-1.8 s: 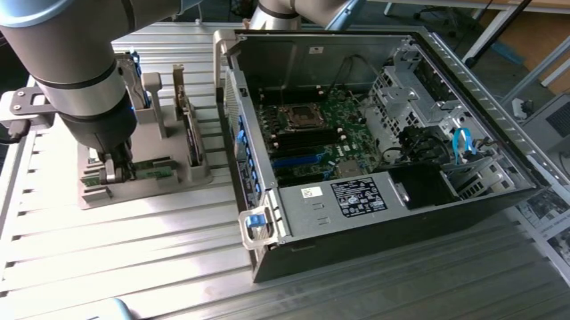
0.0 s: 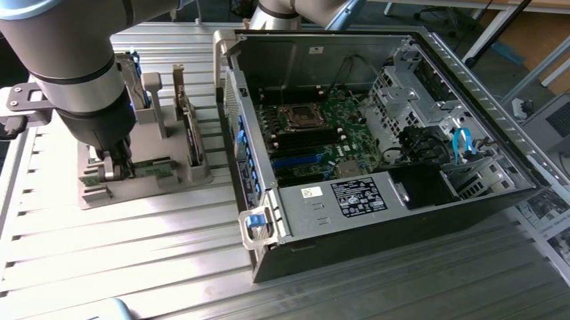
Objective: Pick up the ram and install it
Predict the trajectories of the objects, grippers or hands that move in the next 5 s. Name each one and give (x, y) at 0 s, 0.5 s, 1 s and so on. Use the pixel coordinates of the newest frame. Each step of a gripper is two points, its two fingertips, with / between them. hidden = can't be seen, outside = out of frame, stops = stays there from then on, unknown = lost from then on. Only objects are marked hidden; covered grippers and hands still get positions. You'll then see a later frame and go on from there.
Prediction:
green RAM stick: (126, 175) (125, 174) (125, 172) (124, 171) (124, 170) (123, 170) (123, 169) (122, 168) stops
gripper: (127, 173)/(127, 175) (127, 172)/(127, 174) (126, 171)/(126, 173) (126, 170)/(125, 172) (125, 169)/(125, 171) (124, 167)/(124, 169) (124, 166)/(124, 168) (123, 164)/(123, 167) stops

